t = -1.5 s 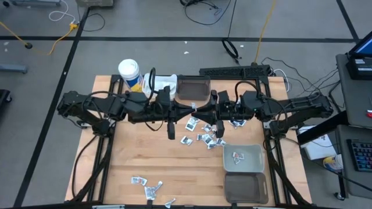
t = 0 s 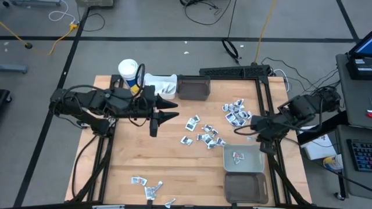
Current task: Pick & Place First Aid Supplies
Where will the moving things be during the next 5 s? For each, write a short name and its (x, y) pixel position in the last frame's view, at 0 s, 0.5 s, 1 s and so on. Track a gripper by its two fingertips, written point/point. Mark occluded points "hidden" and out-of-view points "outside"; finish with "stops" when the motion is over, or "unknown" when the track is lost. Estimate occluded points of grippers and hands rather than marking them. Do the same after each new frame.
small white first aid packet: (251, 139) hidden hidden hidden (246, 160) stops
robot's left gripper: (179, 105)/(180, 113) (179, 105)/(180, 113) (178, 107)/(180, 114) (178, 106)/(180, 114) (178, 106)/(180, 114) (179, 108)/(180, 116) (179, 113)/(179, 122) (170, 128)/(171, 134) (134, 146)/(136, 152) (125, 161)/(126, 169) (128, 172)/(128, 179)
robot's right gripper: (257, 141)/(257, 141) (250, 149)/(250, 149) (246, 158)/(246, 158) (246, 160)/(248, 158) (233, 157)/(237, 152) (210, 132)/(209, 128) (200, 124)/(199, 117) (200, 122)/(198, 114) (199, 119)/(198, 111) stops

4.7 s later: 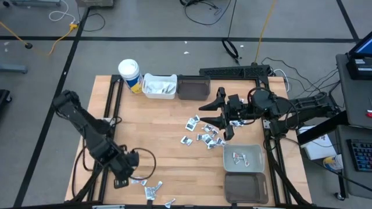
small white printed packet: (136, 180) hidden hidden hidden hidden hidden (155, 109) (168, 107) (190, 105) (196, 106) (200, 104)
robot's left gripper: (127, 168)/(128, 175) (132, 174)/(132, 181) (132, 175)/(132, 182) (134, 180)/(134, 181) (134, 182)/(134, 182) (139, 156)/(139, 156) (154, 116)/(154, 116) (174, 107)/(174, 107) (196, 106)/(196, 106) (199, 107)/(199, 107) (199, 107)/(199, 107)
robot's right gripper: (200, 118)/(198, 109) (200, 118)/(198, 109) (200, 118)/(198, 109) (201, 116)/(199, 107) (200, 116)/(199, 107) (203, 116)/(201, 107) (203, 113)/(202, 104) (196, 113)/(196, 102) (190, 111)/(191, 100) (191, 109)/(191, 103) (192, 106)/(192, 105)

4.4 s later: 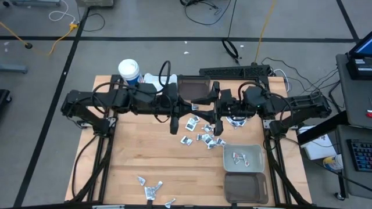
small white printed packet: (195, 107) (199, 105) (202, 103) hidden hidden hidden hidden hidden (241, 161) stops
robot's left gripper: (199, 107)/(199, 107) (199, 107)/(199, 107) (184, 100)/(185, 108) (163, 92)/(163, 102) (162, 91)/(162, 101) (162, 92)/(162, 101) (162, 93)/(162, 102) (162, 93)/(162, 102) (162, 93)/(162, 103) (162, 93)/(162, 103) (161, 104)/(162, 113)
robot's right gripper: (191, 111)/(191, 102) (191, 106)/(191, 106) (206, 105)/(206, 105) (235, 125)/(235, 125) (251, 137)/(251, 137) (248, 149)/(248, 149) (242, 155)/(242, 155) (240, 161)/(240, 156) (229, 158)/(229, 150) (201, 122)/(201, 113) (191, 112)/(191, 101)

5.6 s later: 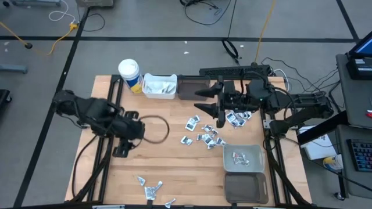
folded triangular white packet: (141, 181) (141, 181) hidden hidden hidden hidden hidden (169, 123) (169, 109) (180, 97) (190, 97)
robot's left gripper: (139, 136)/(136, 146) (137, 148)/(133, 159) (142, 166)/(136, 176) (142, 173)/(137, 182) (140, 174)/(135, 182) (138, 182)/(138, 182) (144, 176)/(144, 176) (165, 141)/(165, 141) (170, 107)/(170, 107) (180, 96)/(180, 96) (193, 100)/(193, 100)
robot's right gripper: (194, 103)/(195, 93) (194, 103)/(195, 93) (194, 105)/(195, 95) (194, 106)/(195, 95) (194, 106)/(195, 95) (194, 105)/(195, 94) (197, 104)/(197, 93) (202, 101)/(202, 90) (203, 104)/(202, 93) (195, 103)/(195, 92) (189, 102)/(189, 91)

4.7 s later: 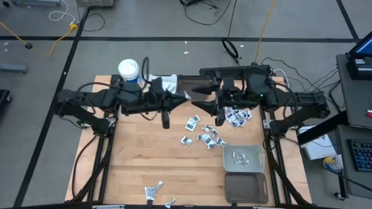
folded triangular white packet: (187, 96) (192, 98) (202, 102) (215, 109) hidden hidden hidden hidden hidden hidden hidden
robot's left gripper: (188, 98)/(188, 98) (193, 100)/(193, 100) (193, 99)/(194, 100) (184, 96)/(185, 106) (183, 94)/(184, 103) stops
robot's right gripper: (191, 101)/(191, 90) (189, 102)/(189, 93) (190, 97)/(190, 97) (212, 112)/(212, 112) (243, 132)/(243, 132) (249, 140)/(249, 140) (242, 152)/(242, 152) (243, 156)/(243, 156) (242, 159)/(244, 154) (235, 157)/(237, 151) (206, 124)/(206, 119)

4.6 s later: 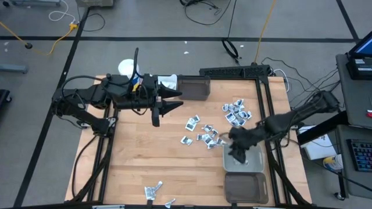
narrow white packet: (158, 186) (158, 186) (158, 186) (158, 186) (158, 186) hidden hidden hidden hidden hidden (165, 113)
robot's left gripper: (183, 92)/(184, 101) (183, 92)/(184, 101) (171, 122)/(172, 129) (142, 146)/(144, 154) (139, 159)/(142, 167) (151, 172)/(155, 179) (157, 180)/(161, 187) (158, 181)/(159, 184) (157, 164)/(157, 164) (156, 131)/(156, 131) (163, 113)/(163, 113)
robot's right gripper: (228, 154)/(229, 148) (203, 118)/(203, 112) (201, 108)/(201, 100) (201, 105)/(200, 97) (202, 106)/(200, 98) (202, 108)/(200, 99) (202, 109)/(200, 100) (203, 109)/(201, 100) (204, 109)/(201, 100) (204, 108)/(202, 99) (203, 105)/(202, 97)

